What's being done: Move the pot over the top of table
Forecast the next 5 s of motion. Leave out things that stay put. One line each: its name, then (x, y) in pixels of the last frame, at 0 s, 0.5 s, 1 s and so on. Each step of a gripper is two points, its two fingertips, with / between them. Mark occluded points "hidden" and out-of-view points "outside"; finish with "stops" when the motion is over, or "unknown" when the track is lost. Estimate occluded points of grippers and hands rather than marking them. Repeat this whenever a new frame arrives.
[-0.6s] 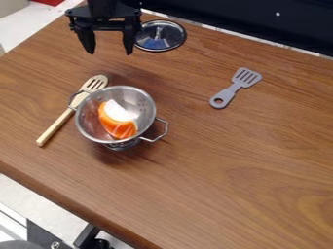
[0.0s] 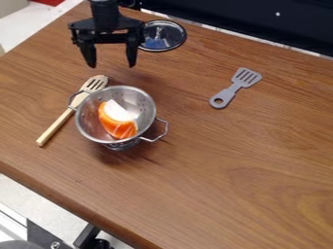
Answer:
steel colander pot: (117, 117) (117, 117) (117, 117) (117, 117) (117, 117) (116, 117) (115, 117) (125, 111) (137, 96) (149, 78) (151, 58)
salmon sushi toy: (118, 120) (118, 120) (118, 120) (118, 120) (117, 121) (116, 121) (115, 121) (124, 115) (136, 100) (147, 82) (151, 61)
black robot gripper: (93, 67)/(132, 67) (107, 75)/(145, 70) (121, 83)/(159, 74) (133, 97)/(169, 86) (138, 116)/(171, 103) (139, 123)/(162, 112) (142, 123)/(150, 117) (152, 111)/(158, 106) (163, 96)/(169, 91) (172, 79)/(178, 74) (172, 56)/(178, 52)

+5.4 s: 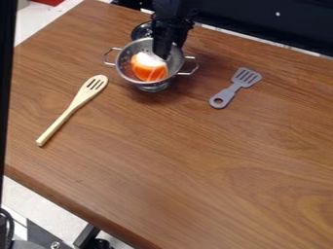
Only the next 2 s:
black robot gripper: (164, 59)/(179, 49) (162, 62)/(183, 53) (157, 59)/(184, 48) (147, 50)/(180, 36) (134, 55)/(171, 43)

